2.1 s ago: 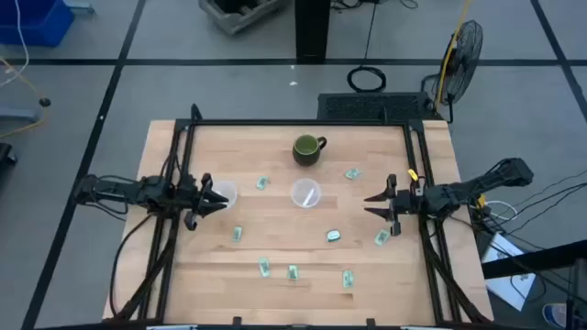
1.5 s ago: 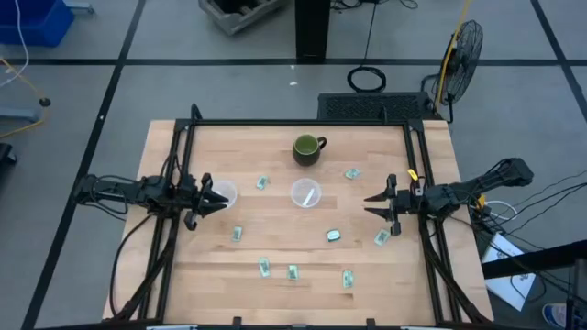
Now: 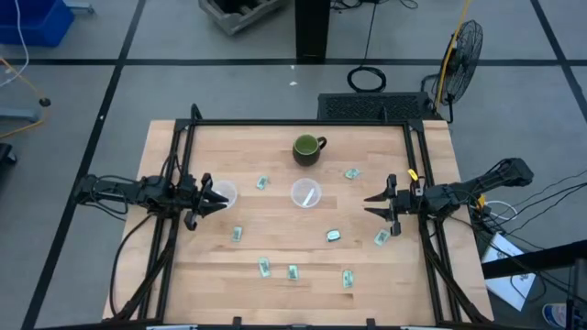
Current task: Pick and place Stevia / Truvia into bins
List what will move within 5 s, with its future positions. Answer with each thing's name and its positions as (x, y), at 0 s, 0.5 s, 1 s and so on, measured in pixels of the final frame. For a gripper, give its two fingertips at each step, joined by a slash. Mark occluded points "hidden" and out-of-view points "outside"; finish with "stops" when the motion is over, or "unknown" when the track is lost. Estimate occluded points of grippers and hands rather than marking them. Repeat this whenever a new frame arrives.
robot's left gripper: (228, 201)/(226, 206) (228, 201)/(226, 206) (221, 174)/(221, 178) (222, 177)/(221, 181) (224, 178)/(224, 183) (225, 181)/(225, 186) (229, 179)/(230, 184) (223, 163)/(225, 168) (227, 146)/(230, 150) (237, 152)/(241, 156) (238, 152)/(241, 156)
robot's right gripper: (365, 210)/(364, 202) (364, 191)/(365, 183) (346, 183)/(347, 176) (344, 171)/(347, 165) (341, 166)/(343, 160) (341, 165)/(344, 158) (341, 165)/(344, 159) (350, 153)/(354, 147) (348, 160)/(354, 153) (351, 168)/(356, 161) (354, 172)/(359, 166)

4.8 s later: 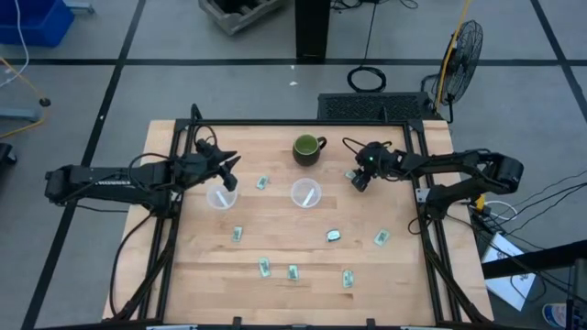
robot's left gripper: (237, 152)/(241, 156) (239, 149)/(243, 153) (240, 146)/(243, 150) (240, 146)/(243, 150) (241, 143)/(244, 147) (241, 143)/(244, 148) (241, 144)/(244, 148) (243, 146)/(246, 150) (266, 167)/(268, 171) (270, 175)/(272, 179) (266, 178)/(269, 182)
robot's right gripper: (353, 170)/(358, 164) (357, 170)/(358, 169) (346, 167)/(346, 167) (327, 179)/(327, 179) (305, 188)/(305, 188) (308, 187)/(308, 187) (308, 189)/(308, 189) (305, 190)/(306, 186) (299, 187)/(299, 184) stops

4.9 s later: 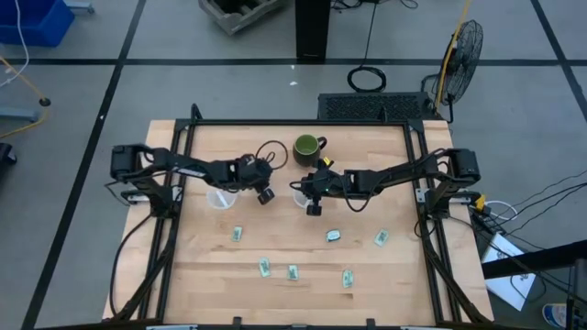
robot's left gripper: (266, 177)/(269, 181) (265, 178)/(267, 181) (267, 175)/(268, 176) (236, 182)/(236, 182) (224, 196)/(224, 196) (224, 198)/(224, 199) (226, 196)/(229, 200) (241, 196)/(244, 200) (243, 244)/(244, 249) (235, 237)/(236, 243) (235, 236)/(236, 242)

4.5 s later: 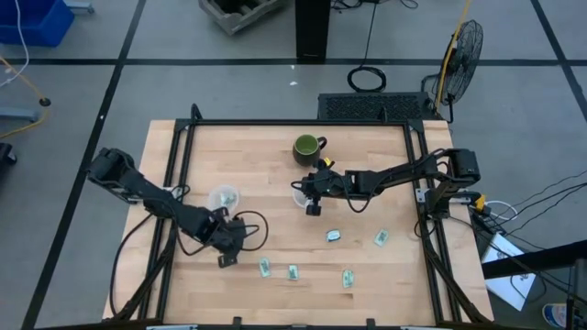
robot's left gripper: (235, 237)/(236, 243) (235, 236)/(236, 242) (236, 236)/(237, 242) (235, 236)/(236, 241) (238, 239)/(238, 240) (227, 207)/(227, 207) (220, 206)/(220, 206) (225, 206)/(225, 206) (228, 204)/(228, 204) (228, 201)/(229, 206) (222, 198)/(223, 202)
robot's right gripper: (297, 186)/(297, 183) (297, 187)/(297, 183) (297, 187)/(297, 183) (297, 186)/(297, 183) (297, 187)/(297, 183) (296, 186)/(297, 183) (296, 186)/(297, 183) (296, 186)/(297, 183) (296, 186)/(297, 183) (296, 185)/(296, 182) (322, 196)/(323, 192)

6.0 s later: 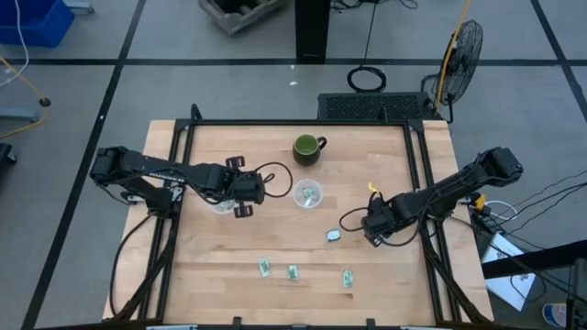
green sweetener packet: (382, 237) (381, 237) (381, 237) hidden (311, 187) (306, 194) stops
robot's right gripper: (385, 228)/(387, 226) (380, 233)/(383, 231) (375, 233)/(375, 233) (321, 194)/(321, 194) (310, 183)/(310, 183) (305, 191)/(305, 191) (304, 193)/(305, 190) (307, 187)/(308, 183) (333, 230)/(332, 225) (332, 240)/(330, 231) (329, 240)/(327, 231)

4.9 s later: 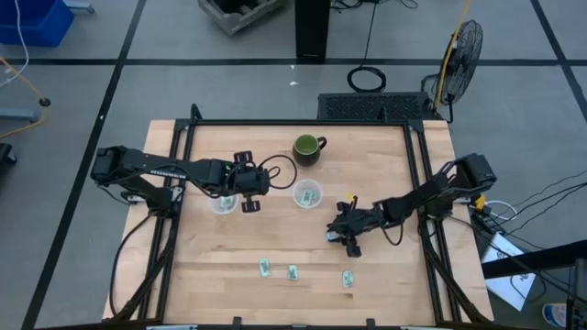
green sweetener packet with dark edges: (333, 236) (330, 233) (330, 233) (330, 226) hidden hidden (306, 199) stops
robot's left gripper: (259, 176)/(260, 182) (259, 176)/(260, 182) (259, 176)/(260, 182) (260, 176)/(261, 181) (264, 175)/(265, 180) (264, 175)/(265, 180) (264, 175)/(265, 180) (269, 191)/(269, 196) (263, 243)/(261, 248) (263, 251)/(261, 257) (264, 256)/(262, 261)
robot's right gripper: (329, 241)/(327, 232) (328, 238)/(327, 227) (327, 234)/(326, 230) (322, 214)/(322, 214) (306, 184)/(306, 184) (304, 195)/(304, 195) (303, 197)/(303, 192) (302, 189)/(303, 185) (313, 202)/(313, 198) stops

